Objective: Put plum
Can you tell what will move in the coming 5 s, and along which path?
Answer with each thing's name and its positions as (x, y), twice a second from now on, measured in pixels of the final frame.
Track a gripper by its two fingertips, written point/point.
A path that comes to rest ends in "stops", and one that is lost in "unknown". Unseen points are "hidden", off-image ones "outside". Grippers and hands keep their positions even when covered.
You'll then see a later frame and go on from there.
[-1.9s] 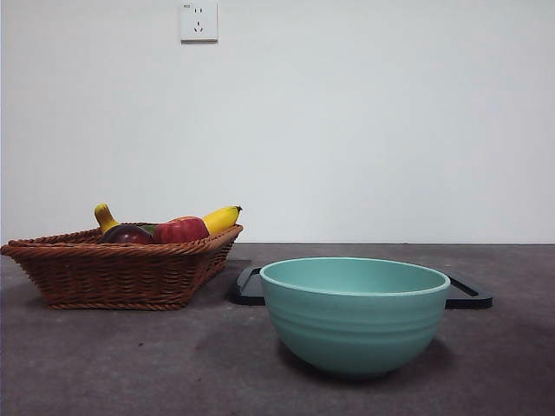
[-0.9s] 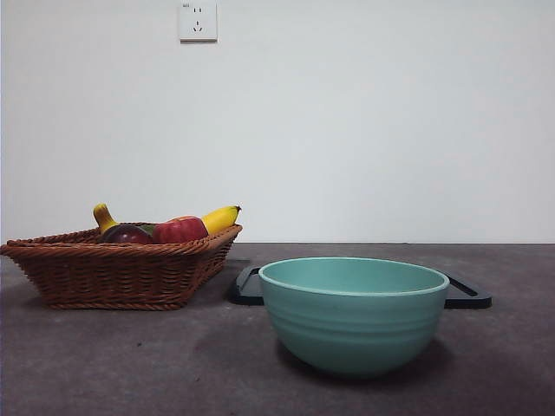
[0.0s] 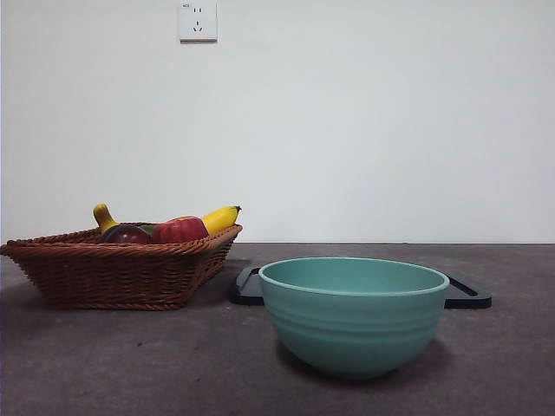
dark red plum: (127, 246) (127, 246) (127, 246) (127, 246) (127, 246) (127, 246) (131, 213) (211, 147) (320, 167) (354, 279) (351, 302)
left gripper: outside outside outside (57, 71)/(117, 38) (91, 190)/(148, 179) (105, 242)/(155, 239) (111, 211)/(156, 211) (183, 142)/(236, 134) (286, 162)/(350, 150) (323, 267)/(392, 277) (326, 239)/(394, 237)

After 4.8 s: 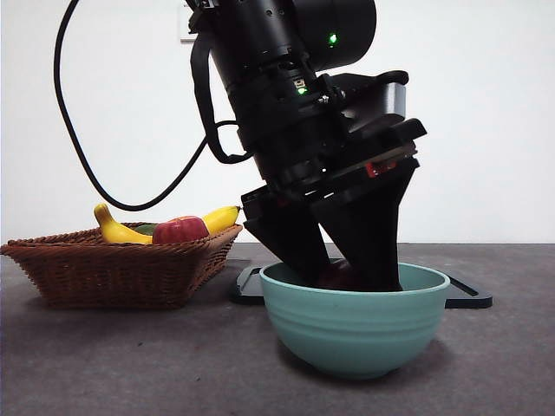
dark red plum: (351, 301) (350, 304) (350, 304) (350, 304) (350, 304) (350, 304) (350, 304) (328, 235) (325, 208) (341, 239) (346, 250)
teal bowl: (355, 316) (355, 316) (355, 316) (355, 316) (355, 316) (355, 316) (355, 316) (332, 247) (328, 219) (343, 249) (348, 261)
left gripper: (324, 289)/(396, 300) (328, 152)/(390, 130) outside (17, 90)/(55, 13) (15, 85)/(50, 6) (16, 83)/(51, 4) (16, 82)/(51, 3) (19, 81)/(53, 3) stops
right gripper: outside outside outside outside outside (415, 211)/(475, 244) (397, 276)/(437, 288) (372, 227)/(394, 234) (363, 202)/(375, 208) (376, 234)/(386, 239) (378, 235)/(394, 239)

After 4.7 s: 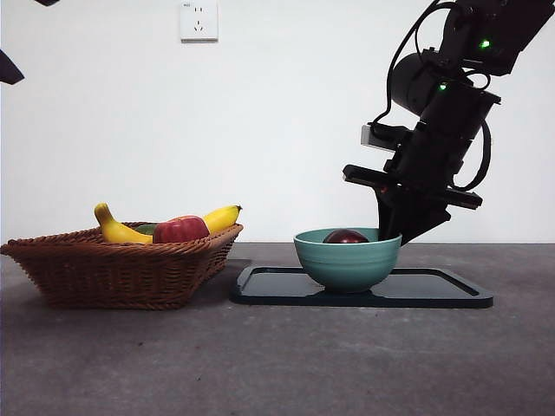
dark red plum: (346, 250) (346, 251) (346, 251) (346, 251) (346, 251) (346, 251) (346, 251) (346, 251) (346, 251) (346, 251) (350, 227)
left gripper: (23, 79)/(56, 2) (23, 79)/(56, 2) (23, 79)/(57, 2) (23, 79)/(57, 2) (23, 79)/(57, 2) (71, 71)/(106, 1) (191, 86)/(233, 38) (297, 151)/(348, 126) (316, 227)/(370, 216) (322, 245)/(374, 238) (329, 229)/(376, 227)
right gripper: (381, 244)/(391, 249) (376, 227)/(397, 231) (410, 92)/(434, 101) (464, 58)/(488, 77) (498, 57)/(521, 82) (498, 56)/(521, 81) (507, 46)/(531, 72) (522, 27)/(547, 55) outside outside outside

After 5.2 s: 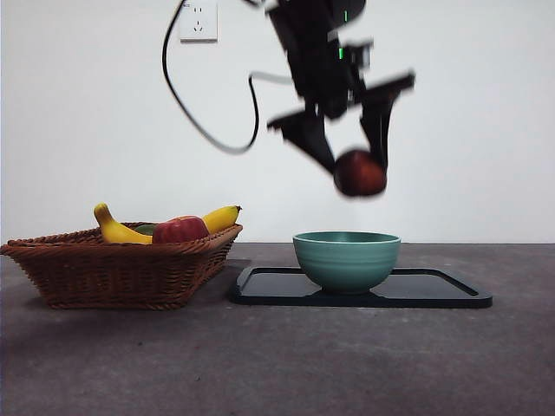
dark red plum: (359, 172) (283, 18) hidden hidden hidden hidden (91, 129) (109, 219) (111, 248) stops
left gripper: (336, 174)/(384, 172) (263, 22)/(307, 12) outside outside outside outside (66, 133)/(120, 127) (86, 221)/(138, 222) (87, 235)/(145, 229) (81, 82)/(133, 27) (57, 40)/(102, 0)

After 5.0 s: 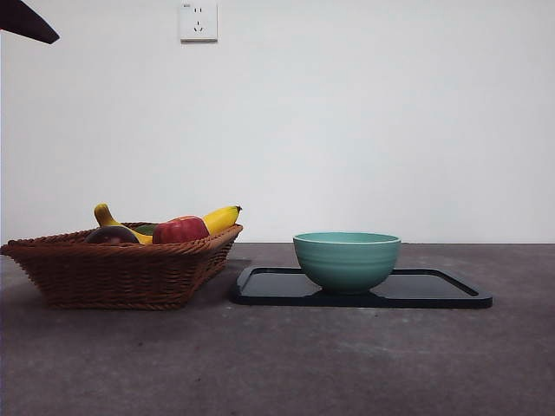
teal bowl: (348, 262) (348, 262) (348, 262) (348, 262) (350, 208) (373, 92) (366, 257) (359, 312) (357, 317) stops
left gripper: (57, 40)/(102, 0) (57, 40)/(102, 0) (57, 40)/(102, 0) (57, 40)/(102, 0) (57, 40)/(102, 0) (57, 40)/(102, 0) (56, 41)/(101, 0) (53, 42)/(98, 0) (53, 42)/(98, 0) (53, 42)/(98, 0) (59, 28)/(103, 0)
right gripper: outside (406, 103)/(446, 126) (381, 192)/(412, 200) (382, 248)/(393, 252) (387, 193)/(396, 198) (419, 74)/(431, 82) (410, 229)/(422, 235) (402, 284)/(424, 289) (420, 195)/(464, 206) (477, 81)/(523, 100) (504, 8)/(553, 30)

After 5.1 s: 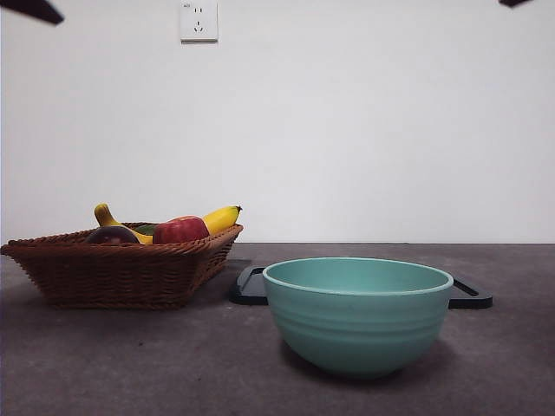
left gripper: (62, 21)/(106, 0) (71, 3)/(114, 0) outside outside outside outside outside outside outside outside outside

